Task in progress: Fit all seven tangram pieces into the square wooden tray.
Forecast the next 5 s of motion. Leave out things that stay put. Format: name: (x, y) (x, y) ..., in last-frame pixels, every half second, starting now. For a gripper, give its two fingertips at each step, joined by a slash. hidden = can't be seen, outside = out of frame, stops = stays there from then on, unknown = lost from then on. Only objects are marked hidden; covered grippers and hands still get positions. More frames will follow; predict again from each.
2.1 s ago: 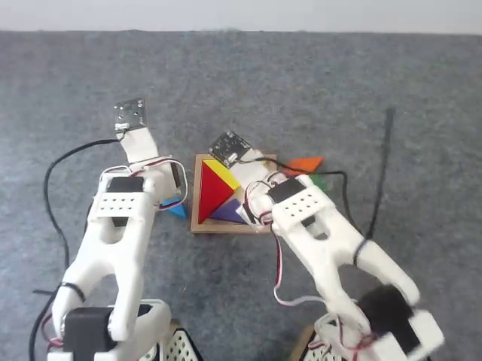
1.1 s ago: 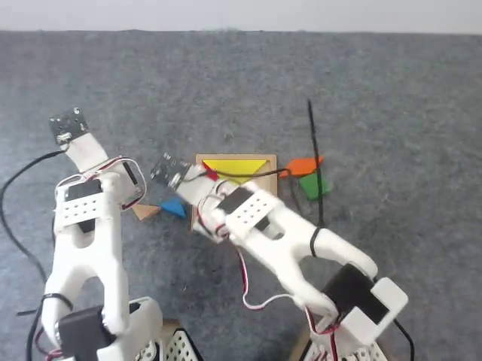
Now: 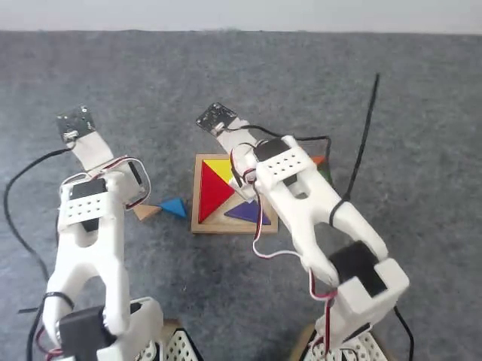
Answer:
purple triangle: (249, 212) hidden hidden (259, 207) (259, 207) hidden hidden (264, 207) (263, 207) (262, 207) hidden
right gripper: (248, 188)/(255, 182) (228, 216)/(233, 209) (233, 210)/(238, 203) (247, 190)/(253, 183) (259, 188)/(266, 182) (250, 198)/(255, 191) (236, 208)/(241, 201) (244, 193)/(250, 186) (250, 190)/(256, 184) (255, 192)/(261, 186) (249, 196)/(254, 190)

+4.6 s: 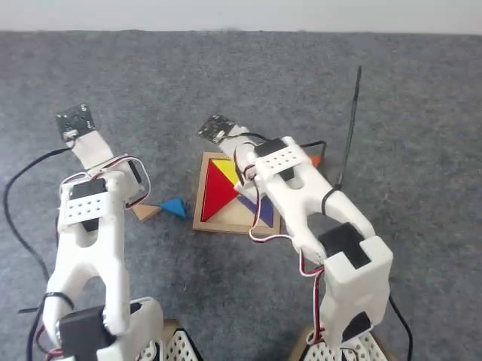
square wooden tray: (239, 193) (238, 193) (238, 193) (239, 190) (243, 184) (246, 180) stops
large red triangle: (216, 190) (216, 190) (215, 190) (216, 187) (221, 181) (224, 179) stops
large yellow triangle: (242, 171) (241, 171) (241, 171) (241, 168) (244, 162) stops
purple triangle: (261, 207) hidden hidden hidden hidden (270, 187) stops
left gripper: (122, 193)/(130, 189) (122, 193)/(130, 189) (122, 193)/(130, 189) (122, 193)/(130, 189) (122, 193)/(130, 189) (138, 199)/(145, 196) (176, 215)/(185, 216) (212, 211)/(221, 213) (215, 197)/(224, 199) (171, 191)/(179, 189) (135, 187)/(143, 183)
right gripper: (256, 192)/(262, 186) (247, 197)/(253, 191) (238, 203)/(243, 196) (236, 200)/(242, 193) (253, 184)/(259, 178) (276, 180)/(283, 175) (298, 197)/(306, 192) (307, 205)/(315, 202) (302, 206)/(310, 202) (289, 203)/(297, 198) (276, 199)/(283, 192)

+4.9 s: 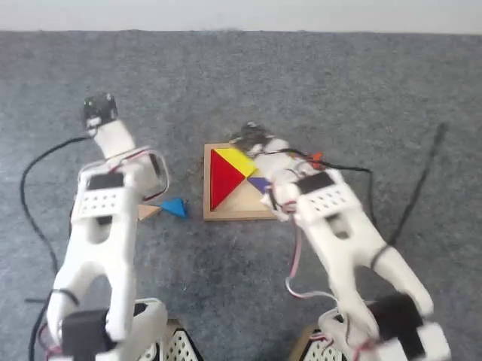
square wooden tray: (246, 180) (246, 180) (247, 181) (252, 183) (255, 183) stops
large red triangle: (224, 179) (224, 179) (225, 179) (230, 181) (232, 181) stops
large yellow triangle: (246, 159) (246, 159) (247, 159) (252, 160) (255, 161) (255, 161) (255, 161) (255, 161) (255, 161) (255, 161) (258, 164)
purple triangle: (270, 187) (270, 187) (270, 187) (276, 190) (281, 191) (279, 192) (277, 193) (275, 195) (273, 199) (273, 199) (278, 208)
right gripper: (279, 201)/(286, 194) (264, 192)/(270, 185) (254, 183)/(259, 176) (264, 176)/(269, 170) (272, 171)/(278, 165) (285, 164)/(293, 160) (290, 173)/(298, 170) (289, 184)/(298, 180) (286, 177)/(294, 172) (271, 179)/(279, 174) (282, 192)/(289, 187)

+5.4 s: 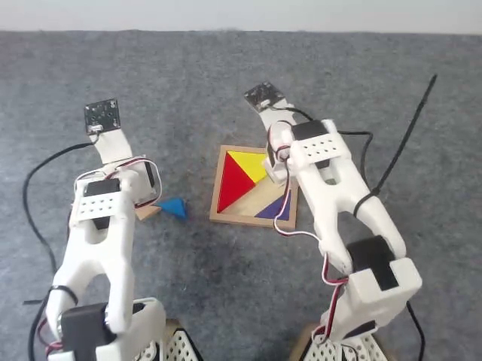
square wooden tray: (256, 187) (256, 187) (256, 187) (257, 186) (257, 205) (253, 223) (232, 205) (224, 196) stops
large red triangle: (233, 183) (233, 183) (233, 183) (234, 183) (238, 210) (236, 235) (210, 207) (201, 193) stops
large yellow triangle: (258, 164) (258, 164) (258, 164) (258, 163) (250, 185) (239, 205) (227, 183) (226, 173) stops
purple triangle: (278, 208) (278, 208) (278, 208) (279, 208) (286, 215) (288, 224) (260, 218) (245, 218) stops
left gripper: (130, 192)/(139, 189) (130, 192)/(139, 189) (130, 192)/(139, 189) (130, 192)/(139, 189) (129, 192)/(137, 189) (127, 192)/(136, 189) (126, 193)/(134, 190) (120, 194)/(129, 191) (115, 208)/(128, 206) (117, 223)/(137, 221) (124, 214)/(152, 210)
right gripper: (282, 174)/(289, 168) (285, 169)/(296, 162) (287, 174)/(302, 160) (289, 175)/(302, 161) (279, 180)/(289, 169) (266, 185)/(276, 178) (259, 179)/(271, 177) (258, 175)/(271, 173) (263, 174)/(279, 167) (277, 181)/(295, 170) (292, 211)/(307, 200)

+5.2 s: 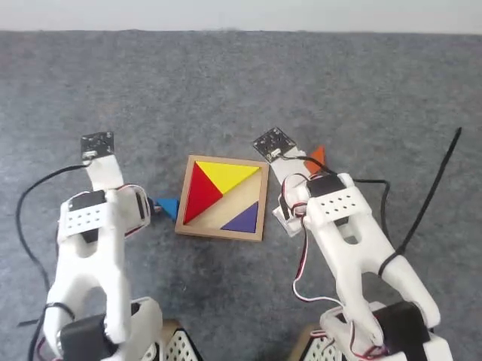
small tan triangle: (145, 211) (145, 211) hidden hidden (124, 197) (124, 197) (124, 197) (124, 197) (124, 196) (122, 206) (221, 246)
left gripper: (123, 211)/(154, 205) (124, 223)/(154, 219) (121, 206)/(141, 200) (110, 202)/(132, 189) (105, 205)/(134, 180) (110, 211)/(142, 185) (110, 208)/(140, 185) (110, 205)/(139, 185) (110, 199)/(130, 189) (109, 209)/(127, 199) (133, 187)/(146, 179)

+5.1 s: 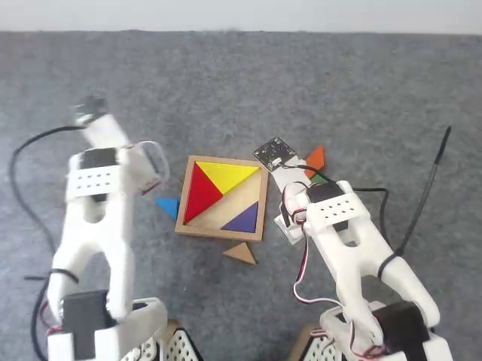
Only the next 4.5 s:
left gripper: (138, 183)/(150, 174) (106, 188)/(117, 182) (81, 214)/(92, 208) (79, 214)/(90, 208) (75, 217)/(85, 211) stops
right gripper: (294, 223)/(308, 213) (271, 248)/(280, 234) (247, 262)/(253, 243) (247, 263)/(251, 243) (248, 275)/(247, 253) (244, 273)/(250, 251) (236, 273)/(249, 253) (233, 272)/(248, 252) (233, 268)/(247, 249) (233, 267)/(247, 247)

